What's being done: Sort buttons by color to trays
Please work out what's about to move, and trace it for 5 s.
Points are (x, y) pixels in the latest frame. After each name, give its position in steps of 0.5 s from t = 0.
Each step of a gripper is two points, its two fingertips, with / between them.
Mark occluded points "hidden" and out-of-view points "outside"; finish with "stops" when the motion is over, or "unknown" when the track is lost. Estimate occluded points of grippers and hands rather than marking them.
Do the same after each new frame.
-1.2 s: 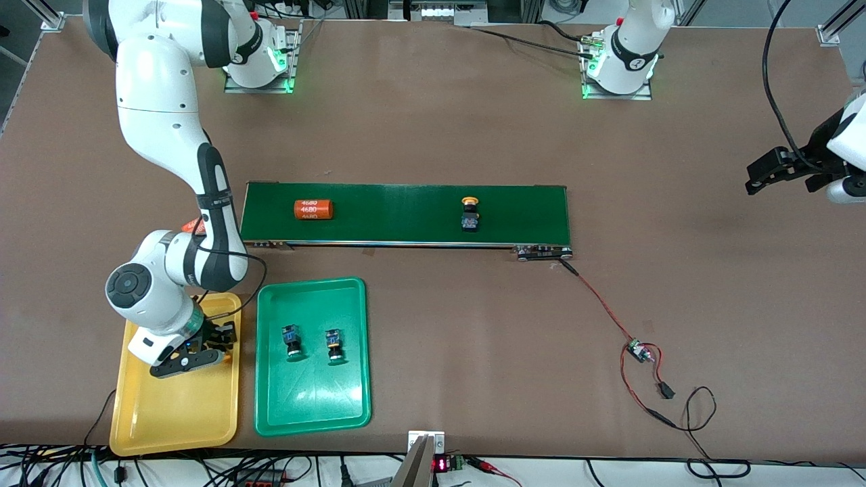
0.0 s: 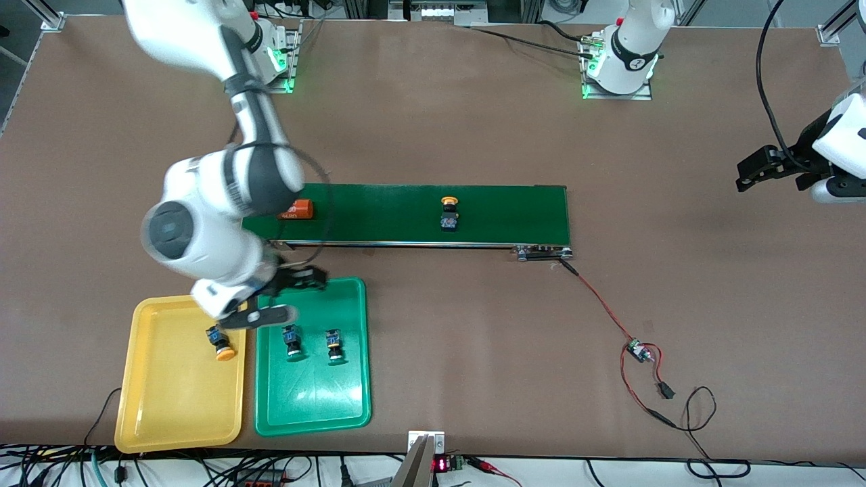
yellow-capped push button: (449, 214) hidden hidden hidden hidden hidden hidden (212, 313) (189, 342) (172, 350) (172, 352)
orange cylinder: (294, 208) (283, 208) (273, 208) (264, 209) (255, 210) (246, 211) (234, 214) (218, 246) stops
robot's right gripper: (279, 292)/(320, 287) (374, 232)/(414, 231) (400, 193)/(438, 195) (392, 199)/(429, 203) (391, 209)/(422, 213) (395, 215)/(410, 217) (327, 275)/(344, 280) (207, 315)/(224, 315) (176, 352)/(194, 350) (157, 354)/(177, 351) (154, 334)/(194, 327)

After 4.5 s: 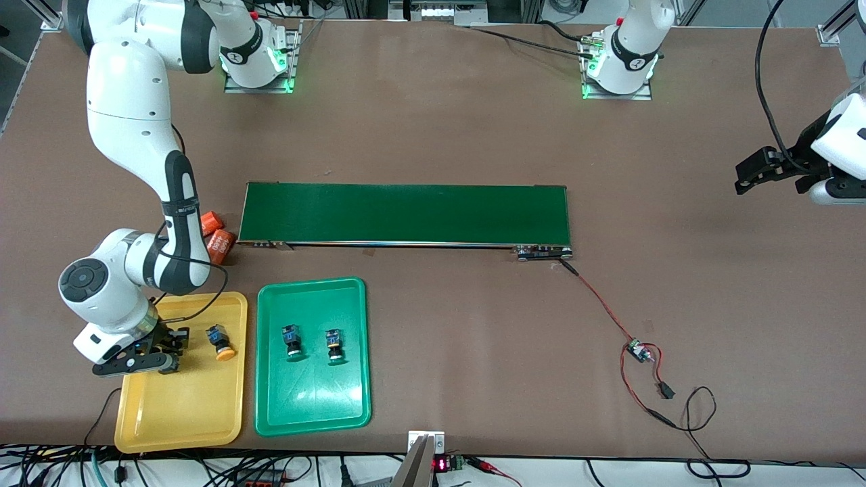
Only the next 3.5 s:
robot's right gripper: (157, 354)/(177, 351) (154, 334)/(194, 327) (144, 324)/(187, 316) (142, 317)/(188, 305) (107, 300)/(155, 290) (98, 250)/(143, 247) (36, 212)/(89, 210) (30, 189)/(84, 191)

